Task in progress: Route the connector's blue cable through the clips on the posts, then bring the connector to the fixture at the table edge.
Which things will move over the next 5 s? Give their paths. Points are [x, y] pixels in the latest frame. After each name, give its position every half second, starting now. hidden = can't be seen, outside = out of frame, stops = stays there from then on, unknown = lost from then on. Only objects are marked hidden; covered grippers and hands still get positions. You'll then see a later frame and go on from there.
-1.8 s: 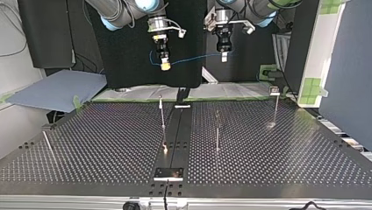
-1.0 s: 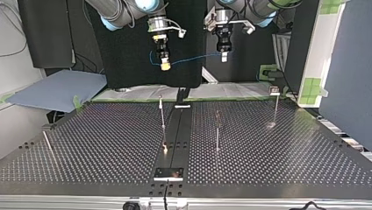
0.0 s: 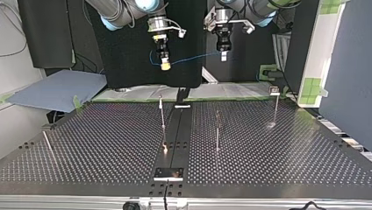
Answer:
blue cable with connector: [191, 59] [190, 57] [189, 56] [189, 59] [188, 63] [191, 75] [194, 84] [197, 91] [198, 97] [196, 102] [196, 106]
robot's left gripper: [224, 60] [223, 58] [223, 58] [223, 58] [220, 67] [225, 82] [232, 87] [238, 91] [239, 103] [238, 112] [238, 117]
robot's right gripper: [166, 66] [165, 63] [165, 63] [165, 63] [164, 69] [167, 82] [161, 91] [162, 100] [161, 105] [163, 108] [161, 112]

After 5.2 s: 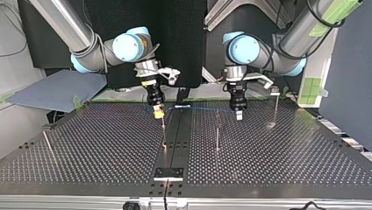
blue cable with connector: [196, 107] [195, 110] [195, 110] [193, 114] [192, 117] [191, 116] [190, 116] [189, 116] [188, 115] stops
robot's left gripper: [239, 118] [239, 121] [241, 127] [241, 133] [243, 135] [242, 134] [238, 129] [236, 120] [228, 108] [225, 102] [226, 101]
robot's right gripper: [160, 112] [158, 114] [155, 115] [151, 118] stops

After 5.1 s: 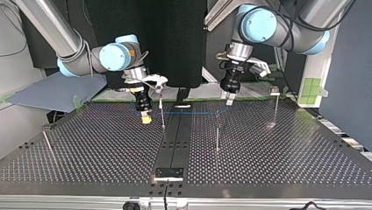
robot's left gripper: [226, 101] [229, 99] [230, 100] [222, 104] [207, 106] [194, 108] [193, 102] [196, 107] [198, 120] [202, 124] [202, 125]

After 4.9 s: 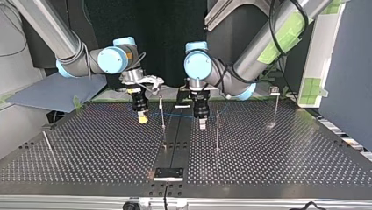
blue cable with connector: [185, 117] [187, 117] [187, 112] [187, 105] [189, 97] [188, 93] [188, 90] [186, 91] [184, 92] [183, 94] [182, 96]
robot's left gripper: [202, 125] [205, 125] [204, 120] [201, 112] [192, 104] [187, 98] [184, 93] [183, 91] [179, 93] [179, 95] [178, 97]
robot's right gripper: [145, 117] [145, 117] [144, 115] [144, 108] [145, 105] [146, 99] [145, 95] [142, 94] [139, 94] [135, 96] [135, 98]

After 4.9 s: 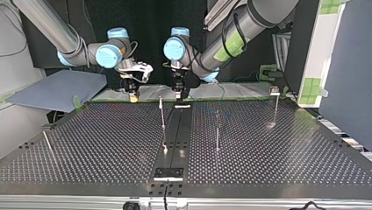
blue cable with connector: [182, 96] [181, 98] [180, 100] [180, 101] [179, 102] stops
robot's left gripper: [178, 97] [181, 99] [179, 99] [180, 101] [178, 105] [180, 109] [179, 106] [173, 105] [170, 94] [170, 98] [168, 94]
robot's right gripper: [135, 97] [132, 100] [130, 101] stops

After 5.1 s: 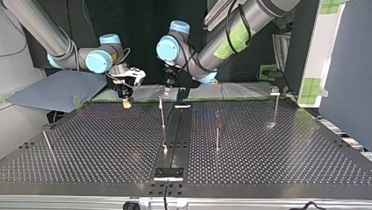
blue cable with connector: [181, 104] [181, 104] [181, 104] [181, 104] [182, 104] [182, 104] [182, 104] [181, 104] [181, 104] [176, 103] [170, 103]
robot's left gripper: [168, 92] [168, 90] [168, 90] [167, 86] [167, 77] [172, 72] [177, 69] [183, 63] [190, 55] [198, 47] [207, 37]
robot's right gripper: [129, 103] [129, 103] [129, 103] [129, 102] [130, 102] [130, 102] [130, 103] [129, 103] [128, 103] [119, 110] [95, 119]

